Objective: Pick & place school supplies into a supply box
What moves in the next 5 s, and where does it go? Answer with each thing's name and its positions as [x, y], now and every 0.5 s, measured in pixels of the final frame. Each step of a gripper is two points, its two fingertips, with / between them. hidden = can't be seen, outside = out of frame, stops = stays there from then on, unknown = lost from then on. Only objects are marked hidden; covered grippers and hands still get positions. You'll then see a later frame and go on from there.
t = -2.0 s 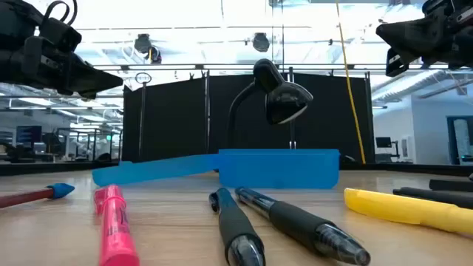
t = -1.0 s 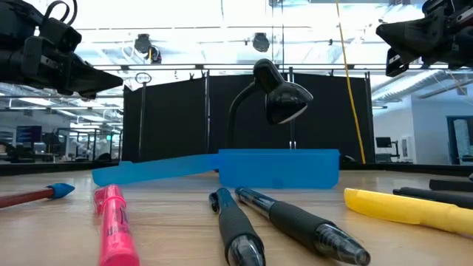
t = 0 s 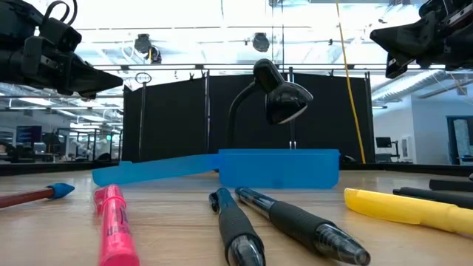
robot's left gripper: [124, 83]/[122, 82] [124, 83]/[122, 82] [122, 86]/[120, 84] [107, 100]/[107, 99] [64, 95]/[64, 95] outside outside outside outside outside outside
robot's right gripper: [375, 48]/[375, 48] [375, 48]/[375, 48] [375, 48]/[375, 48] [375, 50]/[375, 50] [375, 65]/[375, 65] [375, 60]/[375, 60] [374, 58]/[374, 58] [374, 55]/[374, 55] stops

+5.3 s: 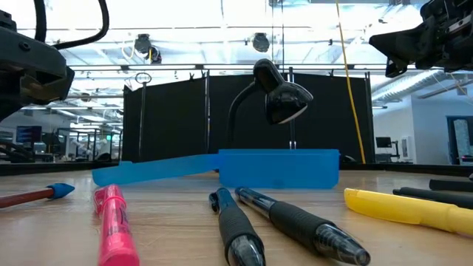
blue plastic supply box: [235, 168] [235, 168] [235, 168] [235, 168] [235, 168] [235, 168] [235, 168] [232, 168] [232, 168] [227, 168] [224, 168]
pink highlighter: hidden hidden [41, 75] [135, 92] [229, 109] [258, 135] [243, 152] [237, 157] [242, 163] [240, 172] [238, 178]
robot's left gripper: outside outside [115, 72]/[116, 70] [237, 52]/[238, 50] [258, 105]/[260, 104] [273, 139]/[275, 138] [256, 146]/[258, 145] [250, 147]/[252, 147] [251, 154]/[253, 153] [249, 172]/[251, 171] [250, 163]/[267, 158]

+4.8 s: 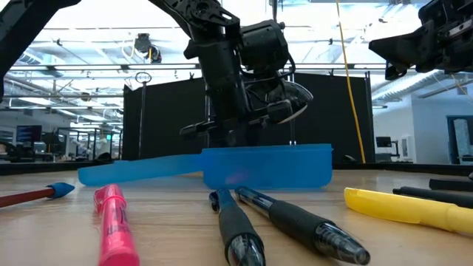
pink highlighter: [239, 177] [237, 179] [236, 180] [236, 180] [236, 180] [236, 180] [236, 180] [236, 180] [233, 180] [230, 179] [228, 180]
robot's left gripper: [247, 173]/[258, 170] [262, 98]/[276, 90] [186, 18]/[186, 18] [143, 26]/[142, 26] [124, 143]/[124, 143] [98, 168]/[98, 168] [98, 168]/[98, 168] [100, 167]/[100, 168] [99, 169]/[99, 169] [99, 166]/[99, 166] [88, 167]/[88, 167]
robot's right gripper: [374, 59]/[374, 59] [374, 63]/[374, 63] [374, 64]/[374, 64] [374, 67]/[374, 67] [371, 111]/[371, 111] [354, 126]/[354, 126] [336, 156]/[336, 156] [313, 169]/[313, 169] [296, 170]/[296, 170] [312, 164]/[312, 164] [309, 104]/[309, 104]

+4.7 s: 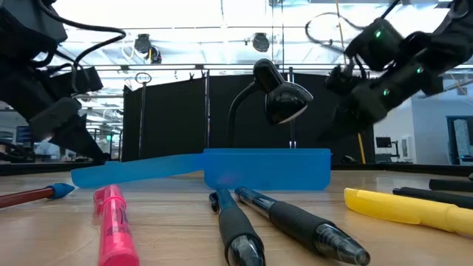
robot's left gripper: [104, 160]/[104, 160] [92, 158]/[92, 158] [134, 115]/[134, 115] [166, 72]/[166, 72] [164, 80]/[164, 80] [155, 103]/[154, 104] [157, 115]/[156, 116] stops
robot's right gripper: [312, 143]/[312, 143] [312, 89]/[312, 89] [335, 81]/[335, 81] [439, 6]/[439, 6] [469, 107]/[472, 108] [454, 139]/outside [471, 153]/outside outside outside outside outside

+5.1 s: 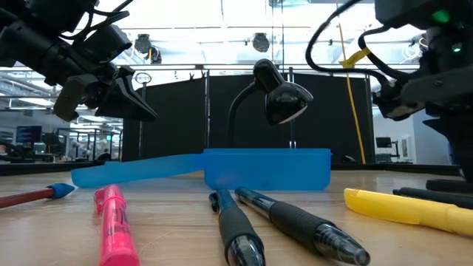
black and gray marker: [459, 187] [457, 187] [453, 182] [425, 157] [364, 114] [307, 89] [273, 131] [275, 147] [273, 149] [270, 156] [270, 170]
robot's right gripper: outside outside [460, 180]/[463, 182] [427, 151]/[430, 153] [377, 92]/[379, 94] [294, 80]/[296, 82] [267, 123]/[268, 125] [275, 142]/[277, 144] [274, 140]/[275, 142] [257, 162]/[258, 163] [272, 173]/[273, 173]

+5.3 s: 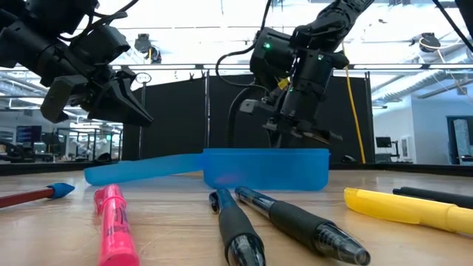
robot's left gripper: [154, 122]/[152, 123] [154, 122]/[152, 123] [170, 93]/[169, 94] [174, 82]/[174, 82] [173, 83]/[173, 82] [167, 81]/[167, 80] [127, 26]/[127, 26] [83, 99]/[86, 98] [62, 125]/[91, 118] [42, 163]/[74, 157] [40, 178]/[74, 174]
robot's right gripper: [273, 175]/[279, 177] [264, 137]/[270, 140] [261, 53]/[261, 54] [311, 62]/[311, 62] [334, 87]/[334, 87] [342, 78]/[342, 78] [344, 87]/[344, 87] [345, 96]/[345, 96] stops

